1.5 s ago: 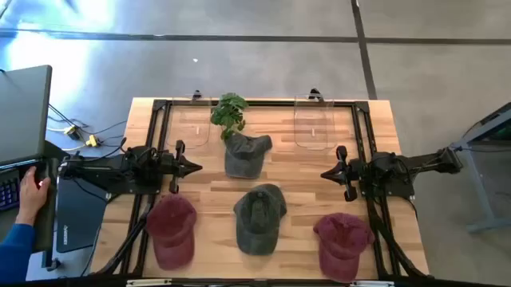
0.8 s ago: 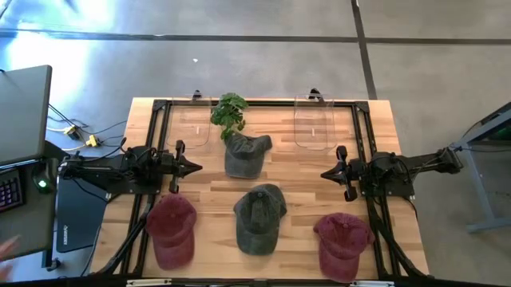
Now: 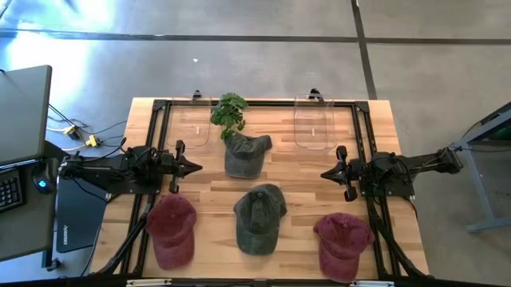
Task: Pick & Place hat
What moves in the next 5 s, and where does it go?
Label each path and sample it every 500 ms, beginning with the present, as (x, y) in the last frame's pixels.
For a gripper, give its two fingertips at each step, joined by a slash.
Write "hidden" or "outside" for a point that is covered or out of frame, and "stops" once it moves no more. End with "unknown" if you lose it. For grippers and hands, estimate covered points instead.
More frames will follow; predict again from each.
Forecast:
maroon baseball cap: (172, 230) (172, 230) (172, 230) (172, 230) (172, 230) (172, 230) (172, 230) (176, 224) (191, 206) (215, 180) (220, 177)
robot's left gripper: (203, 169)/(203, 169) (203, 169)/(203, 169) (205, 160)/(205, 160) (228, 168)/(228, 168) (187, 196)/(188, 197) (165, 205)/(171, 218) (180, 208)/(183, 216) (179, 214)/(179, 214) (192, 195)/(192, 195) (200, 198)/(200, 198) (201, 158)/(201, 158)

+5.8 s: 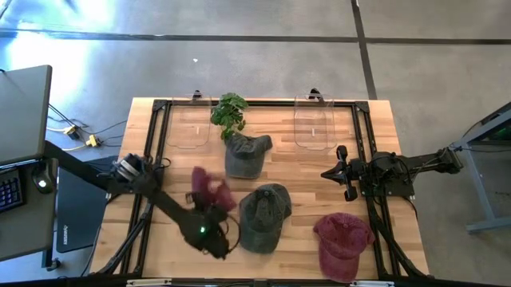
maroon baseball cap: (212, 192) (201, 225) (204, 225) (204, 225) (204, 225) (204, 226) (213, 223) (218, 222) (213, 220) (205, 218) (201, 218)
robot's left gripper: (203, 211)/(203, 211) (210, 255)/(210, 255) (226, 242)/(226, 242) (206, 245)/(208, 250) (202, 256)/(203, 256) (203, 235)/(203, 235) (228, 229)/(228, 229) (229, 229)/(229, 229) (213, 239)/(213, 239) (199, 253)/(199, 254) (196, 240)/(195, 253)

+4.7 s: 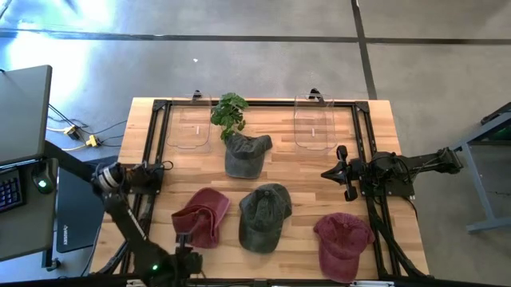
maroon baseball cap: (201, 218) (202, 216) (205, 211) (211, 200) (221, 177) (204, 125) (195, 109) (192, 110) stops
robot's left gripper: (196, 256)/(195, 263) (194, 235)/(194, 244) (201, 229)/(201, 229) (207, 219)/(207, 219) (206, 169)/(206, 169) (192, 106)/(192, 106) (183, 91)/(183, 91) (192, 99)/(192, 99) (191, 89)/(189, 95) (179, 64)/(186, 74) (231, 128)/(233, 132)

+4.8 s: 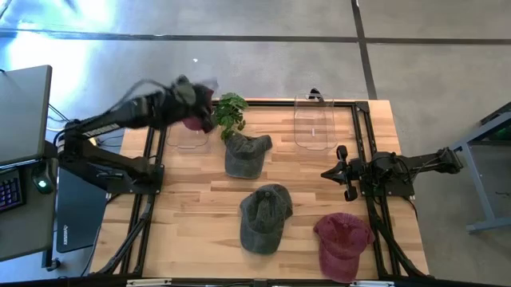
dark green baseball cap: (265, 218) (265, 218) (265, 218) (265, 218) (264, 220) (263, 222) (263, 197) (266, 164) (267, 182) (268, 193) (267, 190)
robot's left gripper: (214, 96)/(218, 102) (244, 179)/(244, 182) (251, 202)/(251, 205) (251, 196)/(252, 198) (245, 189)/(245, 191) (240, 179)/(241, 181) (231, 173)/(232, 176) (223, 176)/(223, 178) (236, 205)/(236, 207) (257, 205)/(257, 207) (255, 196)/(255, 198)
robot's right gripper: (321, 176)/(321, 175) (321, 176)/(321, 175) (324, 173)/(324, 173) (296, 176)/(296, 173) (274, 194)/(274, 182) (267, 203)/(269, 193) (265, 195)/(265, 194) (275, 182)/(275, 181) (270, 220)/(268, 212) (274, 212)/(275, 199) (289, 204)/(289, 203)

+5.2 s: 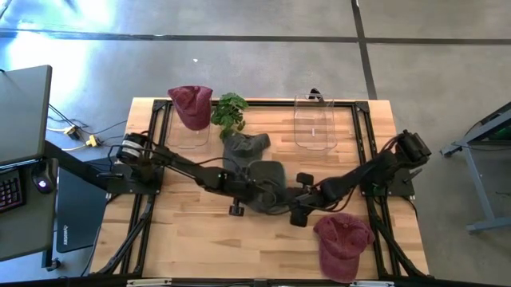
dark green baseball cap: (266, 187) (266, 187) (268, 185) (270, 183) (306, 109) (314, 126) (312, 104) stops
robot's left gripper: (250, 192)/(250, 194) (247, 192)/(247, 194) (233, 188)/(234, 190) (220, 189)/(221, 191) (227, 169)/(227, 171) (229, 164)/(230, 166) (230, 166)/(231, 168) (233, 169)/(234, 171) (235, 171)/(236, 173) (242, 177)/(243, 179) (247, 188)/(247, 190)
robot's right gripper: (289, 202)/(289, 200) (269, 221)/(268, 212) (264, 210)/(264, 205) (276, 188)/(276, 188) (312, 109)/(312, 109) (314, 113)/(314, 113) (315, 97)/(315, 96) (322, 94)/(325, 84) (312, 108)/(317, 100) (305, 196)/(305, 191) (335, 233)/(337, 221)

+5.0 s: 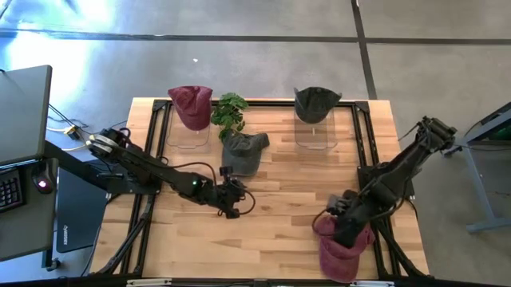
maroon baseball cap: (343, 246) (343, 246) (339, 242) (317, 237) (291, 208) (277, 203) (272, 206) (272, 202) (272, 198) (274, 198) (278, 200)
robot's left gripper: (247, 188)/(247, 190) (248, 189)/(249, 191) (248, 189)/(249, 191) (248, 186)/(248, 188) (237, 183)/(237, 185) (255, 214)/(254, 216) (272, 228)/(272, 229) (259, 209)/(259, 209) (272, 219)/(272, 219) (269, 227)/(269, 227) (259, 233)/(259, 233)
robot's right gripper: (335, 233)/(337, 221) (345, 237)/(345, 222) (344, 226)/(344, 218) (318, 214)/(318, 212) (290, 203)/(290, 201) (283, 234)/(281, 230) (290, 227)/(288, 218) (300, 223)/(300, 223) (282, 208)/(282, 207) (284, 208)/(284, 208) (275, 210)/(275, 210)

